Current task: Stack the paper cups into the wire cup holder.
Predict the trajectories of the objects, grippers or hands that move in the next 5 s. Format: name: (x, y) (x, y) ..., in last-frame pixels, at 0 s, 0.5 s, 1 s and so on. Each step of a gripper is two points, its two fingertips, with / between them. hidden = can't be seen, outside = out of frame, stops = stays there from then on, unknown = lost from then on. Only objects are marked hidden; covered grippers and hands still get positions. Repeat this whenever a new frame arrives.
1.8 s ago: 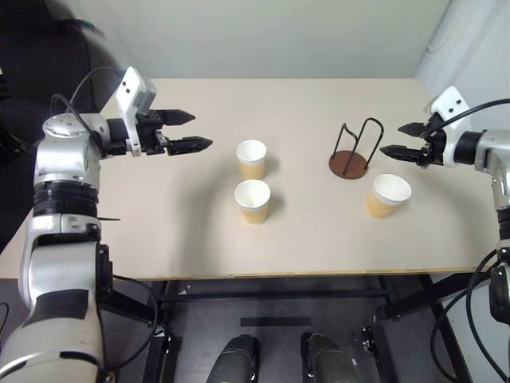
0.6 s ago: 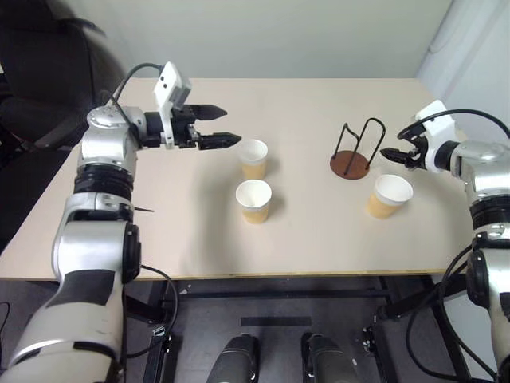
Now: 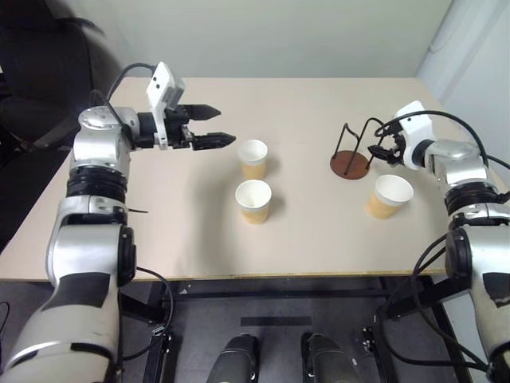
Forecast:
black wire cup holder with wooden base: (355, 152) (351, 152) (336, 165) (324, 178) (316, 181) (308, 183) stops
left gripper: (222, 113)/(237, 138) (218, 115)/(233, 140) (217, 114)/(232, 140) (217, 115)/(232, 140) (216, 114)/(231, 140) (216, 113)/(231, 140) (216, 113)/(231, 140) (218, 113)/(233, 140) (221, 112)/(237, 139) (230, 121)/(240, 149) (241, 133)/(245, 161)
right gripper: (377, 132)/(367, 148) (364, 136)/(361, 145) (352, 148)/(349, 154) (341, 161)/(339, 164) (333, 162)/(330, 166) (324, 163)/(322, 167) (323, 165)/(320, 170) (334, 157)/(322, 174) (366, 111)/(346, 130) (373, 106)/(353, 128) (378, 109)/(358, 132)

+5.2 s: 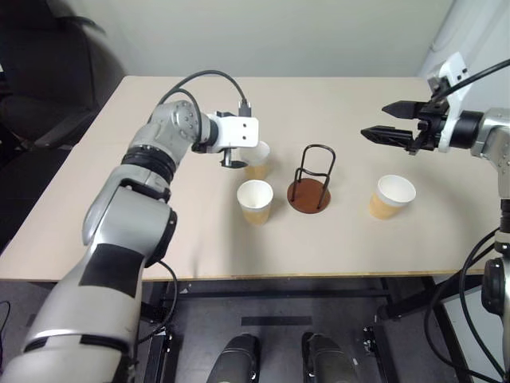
black wire cup holder with wooden base: (311, 182) (312, 182) (312, 182) (313, 182) (315, 182) (318, 183) (322, 185) (328, 187) stops
tan and white paper cup: (255, 160) (251, 160) (252, 161) (254, 150) (266, 131) (293, 135) (315, 139) (326, 146) (331, 136) (338, 140) (334, 147)
tan and white paper cup: (392, 196) (392, 196) (392, 196) (393, 197) (397, 197) (400, 198) (403, 200) stops
tan and white paper cup: (256, 201) (257, 201) (257, 201) (257, 201) (259, 201) (262, 202) stops
left gripper: (245, 137)/(249, 164) (244, 148)/(243, 175) (245, 157)/(244, 174) (250, 148)/(246, 164) (266, 125)/(257, 143) (294, 130)/(284, 147) (314, 132)/(303, 149) (324, 139)/(312, 155) (330, 130)/(317, 147) (336, 135)/(323, 151) (331, 139)/(319, 155)
right gripper: (381, 109)/(360, 132) (375, 111)/(354, 136) (372, 118)/(355, 149) (376, 124)/(362, 158) (391, 123)/(380, 158) (411, 105)/(400, 145) (424, 109)/(412, 149) (427, 114)/(414, 153) (428, 112)/(416, 152) (429, 112)/(416, 152) (427, 115)/(413, 154)

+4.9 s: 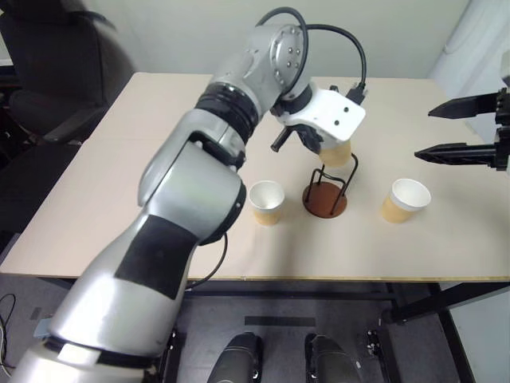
black wire cup holder with wooden base: (328, 187) (328, 187) (325, 187) (323, 189) (317, 193) (309, 194) (306, 196) (304, 197) (302, 197) (302, 195) (304, 193)
tan and white paper cup: (335, 145) (330, 153) (328, 172) (326, 182) (319, 188) (311, 190) (306, 192) (305, 192) (303, 193) (303, 191) (306, 189)
tan and white paper cup: (405, 200) (405, 200) (405, 200) (404, 201) (395, 204) (382, 202) (377, 204) (375, 204) (373, 205) (373, 203) (377, 201)
tan and white paper cup: (266, 203) (266, 203) (266, 203) (266, 204) (263, 208) (258, 210) (255, 212) stops
left gripper: (332, 138)/(320, 154) (328, 144)/(315, 159) (331, 147)/(306, 169) (334, 136)/(303, 169) (315, 88)/(313, 129) (273, 77)/(281, 109) (237, 100)/(246, 125) (233, 103)/(241, 128) (229, 107)/(237, 131) (235, 127)/(240, 154) (241, 139)/(244, 167)
right gripper: (427, 115)/(414, 154) (426, 117)/(413, 156) (426, 117)/(413, 156) (425, 119)/(412, 157) (421, 128)/(407, 165) (407, 134)/(395, 170) (394, 141)/(381, 177) (385, 150)/(375, 186) (376, 159)/(369, 194) (373, 162)/(367, 195) (374, 173)/(370, 205)

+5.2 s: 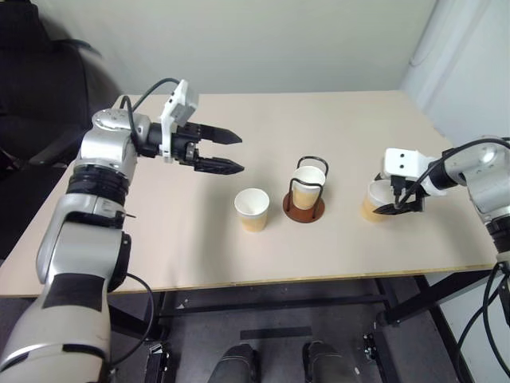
tan and white paper cup: (379, 200) (387, 203) (387, 202) (387, 198) (384, 185) (353, 132) (335, 150) (332, 156) (328, 162) (318, 180) (320, 181)
left gripper: (243, 140)/(245, 168) (243, 139)/(246, 167) (244, 140)/(246, 167) (245, 142)/(246, 169) (245, 143)/(247, 171) (250, 144)/(252, 172) (251, 143)/(253, 171) (250, 143)/(252, 170) (250, 143)/(251, 170) (249, 143)/(251, 170) (251, 151)/(251, 180)
right gripper: (375, 180)/(372, 211) (380, 189)/(381, 221) (385, 194)/(386, 223) (389, 197)/(386, 211) (389, 188)/(383, 200) (363, 136)/(351, 153) (343, 156)/(335, 170) (340, 162)/(334, 176) (336, 168)/(333, 182) (320, 175)/(328, 195) (311, 157)/(315, 190)

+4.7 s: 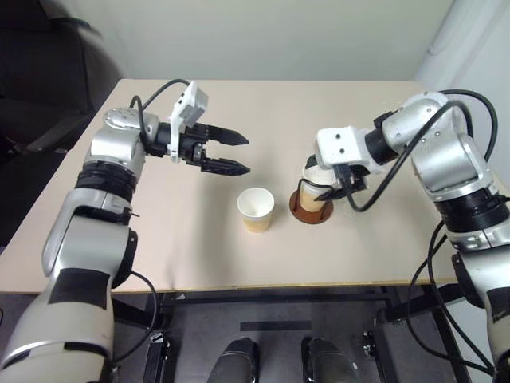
black wire cup holder with wooden base: (313, 191) (314, 192) (315, 192) (316, 192) (317, 192) (318, 192) (320, 193) (322, 193) stops
tan and white paper cup: (316, 188) (317, 189) (318, 189) (318, 189) (319, 189) (320, 189) (322, 190) (324, 190) stops
tan and white paper cup: (320, 180) (320, 181) (320, 181) (321, 181) (322, 181) (323, 182) (325, 182) (327, 183) stops
tan and white paper cup: (256, 210) (257, 210) (257, 210) (258, 210) (258, 210) (259, 211) (277, 192) (298, 168) (319, 144) (328, 149) (336, 157)
left gripper: (249, 143)/(251, 170) (253, 156)/(252, 186) (267, 164)/(263, 196) (274, 177)/(267, 208) (274, 193)/(266, 214) (273, 197)/(270, 206) (289, 178)/(288, 183) (310, 152)/(309, 158) (331, 127)/(330, 133) (342, 133)/(340, 139) (349, 140)/(348, 147)
right gripper: (305, 168)/(313, 200) (315, 150)/(316, 183) (323, 142)/(320, 176) (326, 142)/(322, 176) (327, 143)/(323, 178) (358, 121)/(351, 150) (380, 122)/(372, 150) (399, 131)/(391, 158) (417, 140)/(409, 166) (422, 144)/(413, 170) (424, 148)/(416, 174)

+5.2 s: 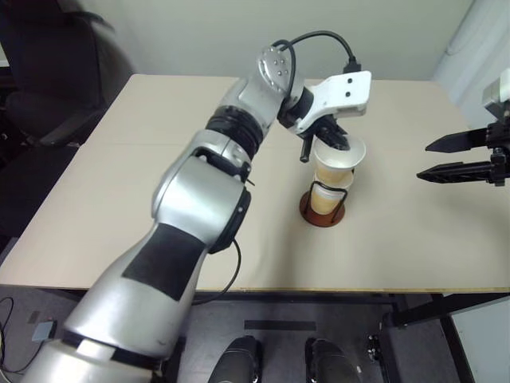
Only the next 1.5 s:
tan and white paper cup: (337, 160) (338, 168) (332, 180) (330, 180)
left gripper: (351, 143)/(349, 150) (352, 152)/(350, 159) (354, 138)/(348, 175) (276, 106)/(280, 140)
right gripper: (425, 149)/(416, 176) (423, 151)/(415, 176) (422, 155)/(414, 180) (417, 156)/(406, 180)

